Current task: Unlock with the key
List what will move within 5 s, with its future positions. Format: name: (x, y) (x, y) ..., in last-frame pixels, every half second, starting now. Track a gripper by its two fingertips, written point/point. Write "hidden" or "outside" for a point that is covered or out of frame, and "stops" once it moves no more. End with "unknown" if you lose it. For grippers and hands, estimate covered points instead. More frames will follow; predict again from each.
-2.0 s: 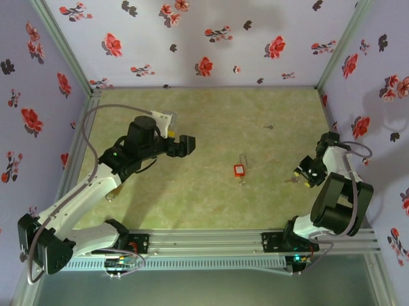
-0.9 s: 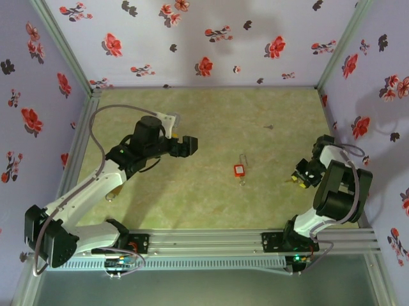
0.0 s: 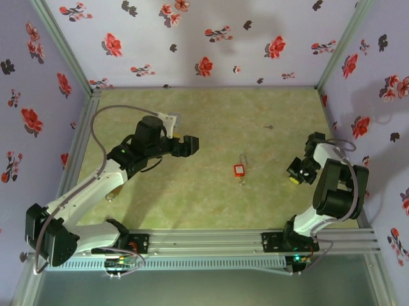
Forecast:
small metal key: (291, 179) (254, 129) (234, 128) (224, 129) (220, 122) (219, 114) (219, 112) (219, 113) (219, 115) (219, 117) (219, 123)
robot's left gripper: (180, 138)/(198, 141) (203, 130)/(215, 123) (222, 125)/(228, 116) (222, 123)/(223, 121) (219, 122)/(219, 122) (217, 109)/(217, 109) (219, 108)/(219, 108) (219, 110)/(219, 110) (219, 113)/(219, 113) (216, 117)/(219, 113) (189, 112)/(196, 100)
robot's right gripper: (293, 180)/(293, 180) (263, 138)/(263, 138) (232, 128)/(233, 128) (227, 131)/(227, 131) (223, 130)/(228, 135) (228, 114)/(232, 125) (219, 115)/(221, 123) (220, 116)/(221, 121) (221, 117)/(221, 119) (221, 118)/(221, 118) (222, 124)/(222, 124)

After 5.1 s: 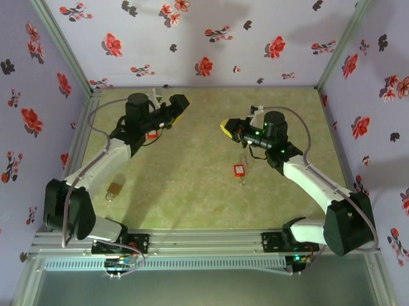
small metal key: (219, 124) (220, 130) (219, 139) (217, 145) (215, 145) (214, 144) (222, 143) (233, 142) (232, 143) (230, 144) (228, 146)
red padlock: (149, 134) (149, 134) (149, 134) (149, 134) (149, 134) (150, 136) (169, 138) (203, 140) (214, 148) stops
robot's left gripper: (181, 113)/(190, 101) (149, 124)/(167, 120) (144, 131)/(156, 141) (143, 127)/(152, 138) (147, 130)/(155, 139) (150, 132)/(154, 137) (162, 134)/(164, 139) (202, 134)/(202, 142) (217, 142)/(216, 151) stops
robot's right gripper: (222, 125)/(222, 125) (222, 129)/(222, 129) (222, 137)/(222, 137) (221, 144)/(221, 144) (219, 143)/(219, 143) (217, 142)/(218, 142) (228, 138)/(229, 139) (238, 140)/(238, 140) (236, 142)/(236, 142) (234, 143)/(234, 143) (232, 143)/(232, 143)

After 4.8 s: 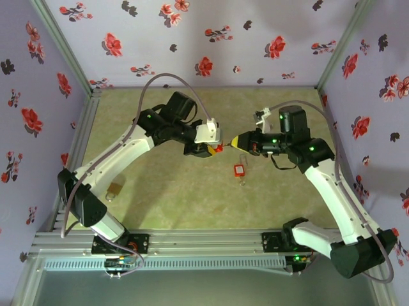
small metal key: (229, 145) (227, 148) (224, 151) (221, 152) (221, 156) (221, 157) (219, 162) (219, 163) (221, 161) (224, 161) (226, 160)
red padlock: (213, 147) (212, 151) (211, 154) (209, 156) (210, 159) (211, 160) (209, 164) (207, 164) (209, 161) (211, 161) (215, 161)
robot's left gripper: (216, 143)/(215, 152) (217, 146)/(216, 155) (214, 151)/(213, 159) (212, 152)/(212, 161) (214, 154)/(214, 163) (212, 159)/(213, 167) (213, 162)/(213, 170) (210, 160)/(210, 169) (212, 149)/(212, 158) (214, 152)/(214, 161) (218, 156)/(218, 165)
robot's right gripper: (233, 143)/(233, 144) (231, 145)/(231, 145) (227, 150)/(227, 150) (223, 152)/(223, 152) (223, 154)/(223, 154) (220, 159)/(220, 159) (220, 162)/(220, 162) (216, 163)/(216, 163) (218, 152)/(218, 153) (220, 155)/(220, 158) (238, 153)/(241, 168)

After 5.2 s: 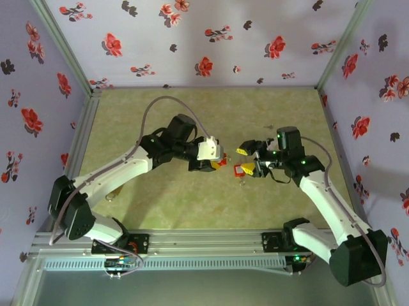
small metal key: (228, 159) (230, 117) (231, 108) (232, 107) (233, 107) (236, 106) (237, 109) (237, 106) (230, 114) (222, 129) (225, 161)
red padlock: (217, 161) (224, 126) (230, 119) (231, 119) (232, 119) (234, 118) (235, 121) (234, 119) (224, 125) (214, 137) (214, 164)
robot's left gripper: (220, 156)/(219, 165) (226, 124)/(229, 131) (230, 117)/(233, 122) (231, 118)/(235, 121) (232, 118)/(235, 121) (234, 117)/(238, 119) (233, 122)/(237, 122) (233, 120)/(237, 120) (223, 122)/(228, 125) (213, 135)/(217, 141) (215, 162)/(217, 169)
robot's right gripper: (238, 151)/(242, 165) (239, 151)/(244, 162) (227, 142)/(232, 147) (228, 140)/(233, 143) (227, 138)/(232, 140) (228, 131)/(233, 132) (231, 134)/(231, 134) (231, 137)/(232, 138) (244, 144)/(257, 152) (249, 146)/(262, 155) (254, 148)/(268, 158)

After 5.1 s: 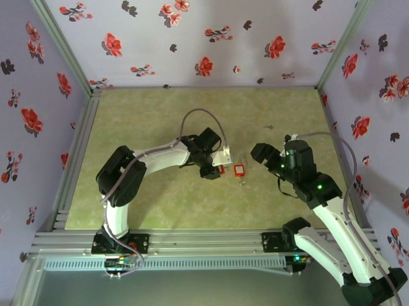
small metal key: (226, 168) (228, 185) (228, 184) (228, 184) (227, 185) (227, 186) (227, 188) (226, 190) (223, 189) (220, 185) (220, 185)
red padlock: (215, 170) (213, 184) (213, 184) (213, 184) (213, 184) (213, 183) (213, 183) (214, 182) (215, 178) (217, 173) (219, 172)
robot's left gripper: (217, 168)/(218, 175) (215, 178)/(216, 190) (204, 150)/(213, 163) (172, 112)/(193, 122) (154, 110)/(178, 120) (151, 112)/(176, 123) (150, 111)/(175, 123) (149, 110)/(174, 122) (147, 108)/(173, 120) stops
robot's right gripper: (255, 149)/(268, 159) (255, 151)/(269, 161) (245, 160)/(264, 168) (214, 182)/(230, 171) (213, 192)/(222, 176) (215, 193)/(221, 178) (215, 191)/(220, 181) (215, 189)/(219, 183) (213, 182)/(219, 179) (216, 175)/(223, 175) (216, 175)/(223, 175)

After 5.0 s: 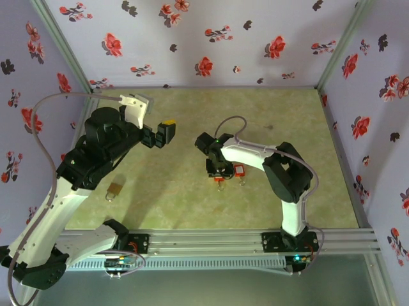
robot's left gripper: (147, 107)/(173, 120) (146, 107)/(172, 120) (147, 107)/(173, 120) (150, 109)/(175, 120) (163, 110)/(187, 118) (206, 129)/(226, 137) (212, 129)/(233, 136) (211, 127)/(231, 133) (211, 127)/(231, 132) (211, 126)/(230, 131) (214, 121)/(231, 118)
robot's right gripper: (216, 175)/(223, 175) (217, 173)/(224, 173) (214, 170)/(229, 170) (218, 154)/(234, 157) (245, 140)/(264, 143) (272, 132)/(283, 133) (267, 124)/(276, 124) (268, 124)/(274, 125) (270, 126)/(273, 127) stops

